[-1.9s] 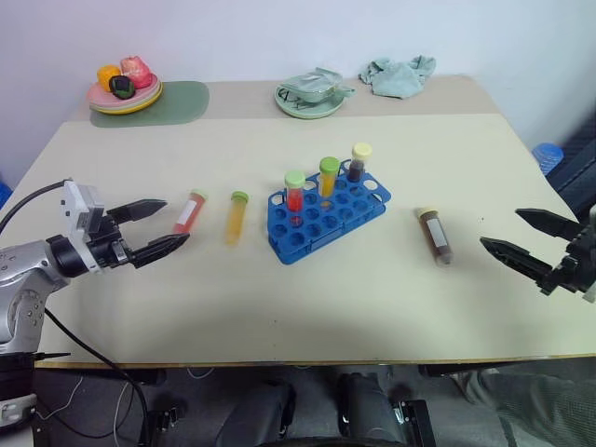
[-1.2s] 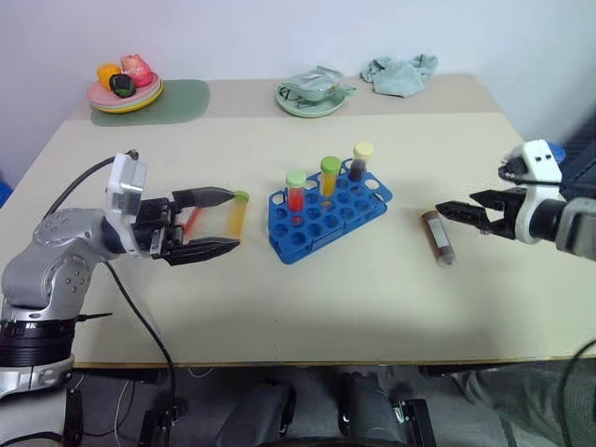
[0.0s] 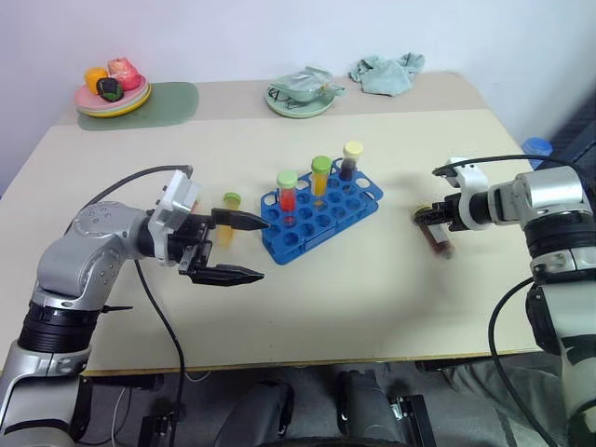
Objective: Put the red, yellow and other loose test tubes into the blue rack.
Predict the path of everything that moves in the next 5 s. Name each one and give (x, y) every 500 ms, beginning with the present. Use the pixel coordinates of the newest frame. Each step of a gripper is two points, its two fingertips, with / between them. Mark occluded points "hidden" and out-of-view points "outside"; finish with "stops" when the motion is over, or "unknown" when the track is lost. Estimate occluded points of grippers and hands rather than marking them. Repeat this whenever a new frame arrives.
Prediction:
brown test tube with cream cap: (433, 232) (406, 192) (375, 154) (361, 168) (358, 181) (362, 185) (367, 184) (366, 183) (368, 181) (368, 181) (374, 183)
red test tube with light green cap: (183, 217) (181, 217) (177, 218) (169, 221) (168, 222) (173, 221) (175, 216) (172, 216) (179, 211) (225, 193) (259, 181)
yellow test tube with green cap: (228, 220) (226, 220) (224, 221) (216, 223) (215, 223) (220, 222) (223, 218) (221, 218) (222, 216) (223, 217) (230, 217)
left gripper: (270, 225)/(264, 276) (258, 223)/(255, 271) (243, 220)/(244, 266) (236, 214)/(242, 258) (234, 198)/(248, 236) (158, 170)/(198, 181) (168, 195)/(176, 195) (166, 193)/(190, 199) (181, 197)/(191, 201) (232, 178)/(241, 188) (263, 164)/(272, 178)
right gripper: (424, 210)/(414, 219) (407, 169)/(392, 176) (388, 130)/(366, 134) (375, 150)/(354, 151) (380, 158)/(346, 167) (415, 170)/(386, 199) (413, 160)/(399, 207) (406, 161)/(395, 207) (417, 169)/(403, 215) (427, 191)/(408, 232) (431, 194)/(407, 234)

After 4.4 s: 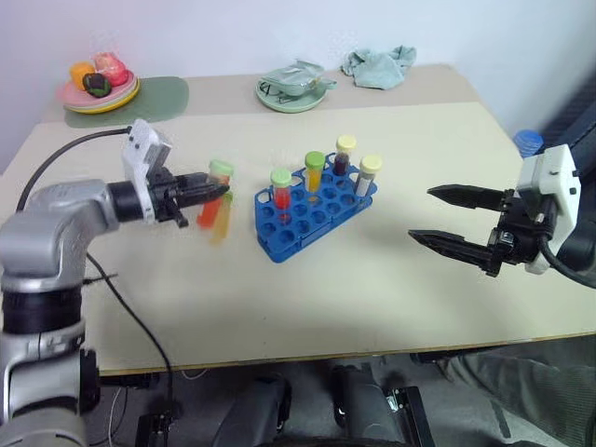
red test tube with light green cap: (214, 194) (269, 191) (216, 144) (203, 171) (191, 196) (186, 202) stops
yellow test tube with green cap: (222, 217) (230, 217) (229, 217) (228, 217) (229, 217) (230, 217) (229, 217) (228, 217) (227, 217) (227, 217) (243, 223)
left gripper: (222, 180)/(230, 187) (274, 173)/(283, 190) (219, 127)/(227, 131) (204, 156)/(212, 158) (196, 180)/(205, 184) (197, 173)/(220, 179) (208, 179)/(238, 187) (220, 202)/(248, 210) (221, 200)/(250, 206) (223, 202)/(240, 206) (244, 205)/(255, 216)
right gripper: (426, 191)/(408, 232) (431, 193)/(408, 233) (433, 199)/(406, 239) (424, 195)/(398, 235) (419, 195)/(392, 234) (420, 197)/(392, 235) (422, 198)/(394, 236) (424, 201)/(397, 238) (409, 209)/(385, 254) (395, 206)/(374, 252) (391, 195)/(373, 240)

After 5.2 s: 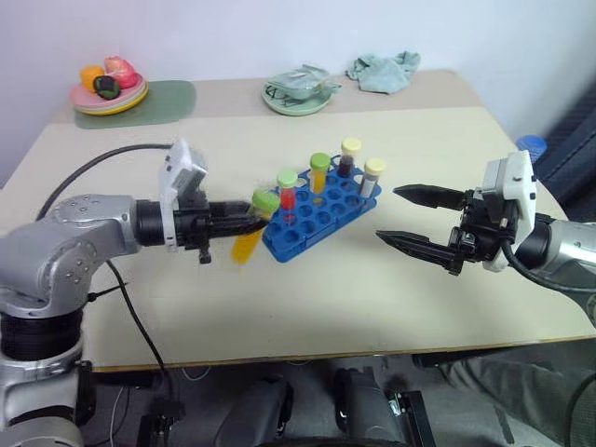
red test tube with light green cap: (183, 205) (188, 204) (189, 204) (190, 204) (190, 204) (190, 204) (191, 202) (181, 205) (186, 201) (219, 182) (276, 194)
yellow test tube with green cap: (254, 227) (340, 201) (347, 196) (353, 191) (354, 193) (347, 201) (350, 201) (341, 199) stops
left gripper: (258, 206)/(269, 222) (343, 181)/(354, 195) (350, 180)/(362, 190) (357, 179)/(369, 186) (344, 169)/(368, 180) (298, 104)/(338, 133) (189, 155)/(215, 164) (177, 189)/(205, 202) (191, 190)/(202, 199) (222, 170)/(232, 178) (277, 179)/(289, 195)
right gripper: (392, 190)/(375, 233) (412, 197)/(386, 238) (418, 195)/(390, 236) (424, 194)/(393, 234) (425, 193)/(395, 232) (415, 190)/(388, 229) (399, 187)/(379, 229) (406, 192)/(383, 234) (408, 194)/(383, 235) (409, 194)/(384, 235) (416, 201)/(390, 240)

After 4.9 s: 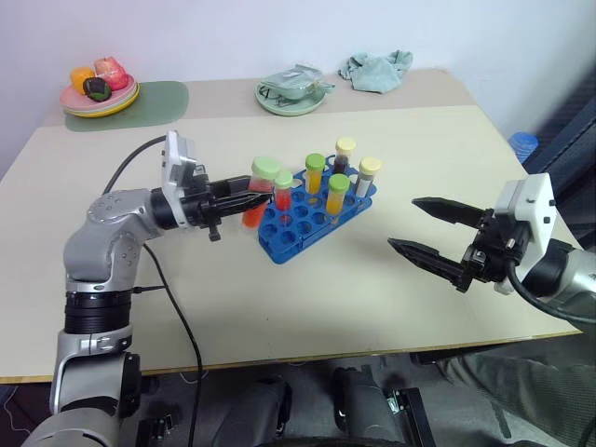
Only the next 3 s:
brown test tube with cream cap: (365, 183) (375, 184) (378, 185) stops
red test tube with light green cap: (260, 193) (324, 198) (320, 200) (322, 205) (325, 207) (318, 216) (315, 221)
yellow test tube with green cap: (335, 199) (344, 200) stops
left gripper: (261, 178)/(273, 195) (325, 182)/(338, 198) (318, 186)/(332, 202) (320, 191)/(334, 205) (321, 195)/(337, 213) (284, 207)/(303, 235) (242, 218)/(264, 246)
right gripper: (412, 200)/(387, 239) (430, 206)/(400, 245) (442, 228)/(410, 264) (443, 221)/(410, 258) (444, 219)/(410, 257) (440, 225)/(407, 258) (441, 227)/(409, 257)

